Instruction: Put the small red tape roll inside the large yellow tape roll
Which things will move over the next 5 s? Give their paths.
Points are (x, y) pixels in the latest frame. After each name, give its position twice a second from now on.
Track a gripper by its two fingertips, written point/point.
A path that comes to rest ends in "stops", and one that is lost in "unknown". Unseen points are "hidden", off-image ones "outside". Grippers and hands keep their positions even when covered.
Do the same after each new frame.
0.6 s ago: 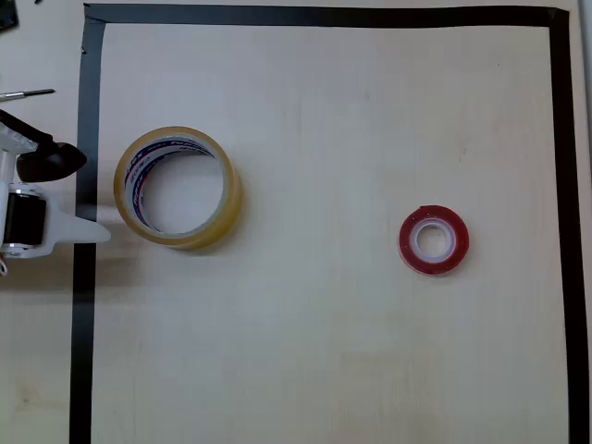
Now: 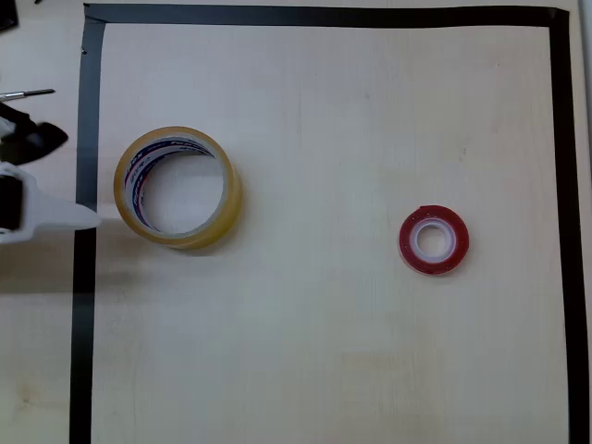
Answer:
small red tape roll: (434, 240) (434, 240) (434, 240) (434, 240) (434, 240) (434, 240) (434, 240) (433, 240) (417, 242) (371, 231) (358, 228)
gripper: (99, 220)/(99, 220) (207, 194)/(207, 194) (332, 183)/(332, 183) (400, 205)/(400, 205) (462, 203)/(462, 203) (470, 230)/(470, 230) (456, 241)/(456, 241) (422, 244)/(422, 244) (402, 241)/(402, 241) (354, 235)/(354, 235) (351, 240)/(364, 242)

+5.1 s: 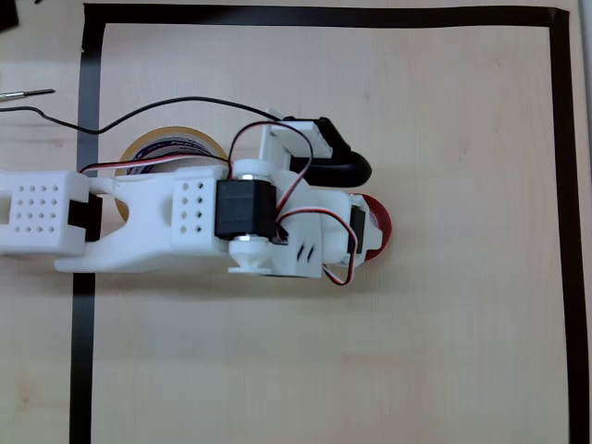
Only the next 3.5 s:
small red tape roll: (357, 228) (353, 228) (350, 228) (347, 225) (326, 200) (223, 135) (188, 172) (191, 192)
gripper: (354, 240)/(371, 242) (321, 226)/(357, 228) (318, 232)/(354, 235) (312, 231)/(324, 232) (314, 209)/(327, 209) (178, 139)/(193, 137) (145, 188)/(157, 187) (152, 184)/(196, 182)

